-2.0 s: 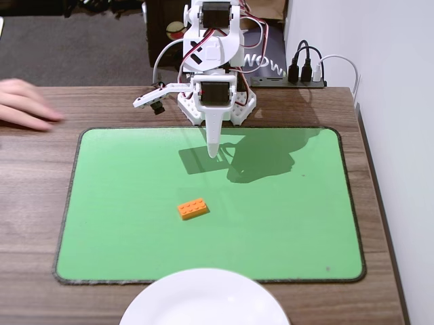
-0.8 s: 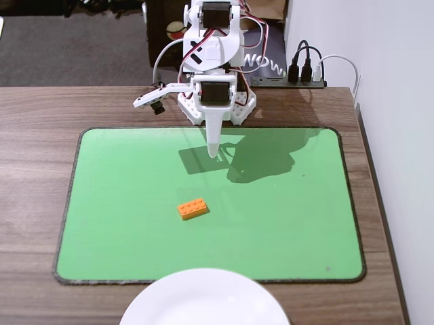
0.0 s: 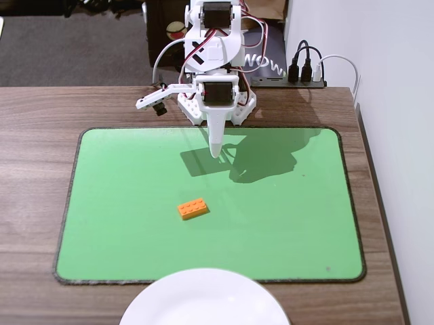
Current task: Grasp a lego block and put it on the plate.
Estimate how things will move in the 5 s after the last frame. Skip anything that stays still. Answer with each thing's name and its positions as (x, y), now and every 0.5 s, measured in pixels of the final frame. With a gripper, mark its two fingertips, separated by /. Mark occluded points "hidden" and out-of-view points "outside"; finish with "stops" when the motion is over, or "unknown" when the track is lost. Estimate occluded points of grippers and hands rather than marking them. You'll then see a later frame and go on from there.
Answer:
gripper: (215, 157)/(215, 157) (212, 159)/(212, 159) (192, 161)/(192, 161) (181, 174)/(181, 174) (176, 184)/(176, 185) (185, 189)/(194, 211) (190, 193)/(209, 222) (187, 205)/(205, 233) (186, 210)/(194, 223) (187, 211)/(191, 217) (188, 212)/(191, 217)

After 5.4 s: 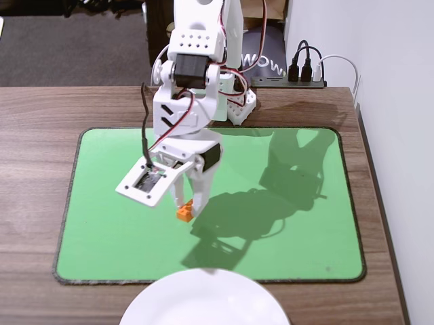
orange lego block: (188, 210) (186, 206) (183, 207) (189, 239) (200, 282) (214, 298) (204, 302) (196, 300) (211, 318) (214, 320) (214, 320)
gripper: (183, 213)/(190, 216) (179, 210)/(188, 211) (177, 209)/(187, 210) (182, 234)/(193, 234) (188, 291)/(199, 291) (215, 301)/(224, 304) (205, 306)/(213, 309) (191, 305)/(200, 307) (190, 308)/(208, 312) (190, 304)/(210, 308) (201, 248)/(202, 248)

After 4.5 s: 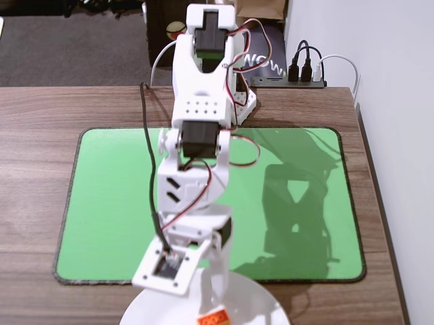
gripper: (190, 304)/(210, 308) (201, 248)/(202, 248) (218, 199)/(218, 199) (229, 168)/(229, 168) (221, 159)/(221, 159) (218, 157)/(218, 157) stops

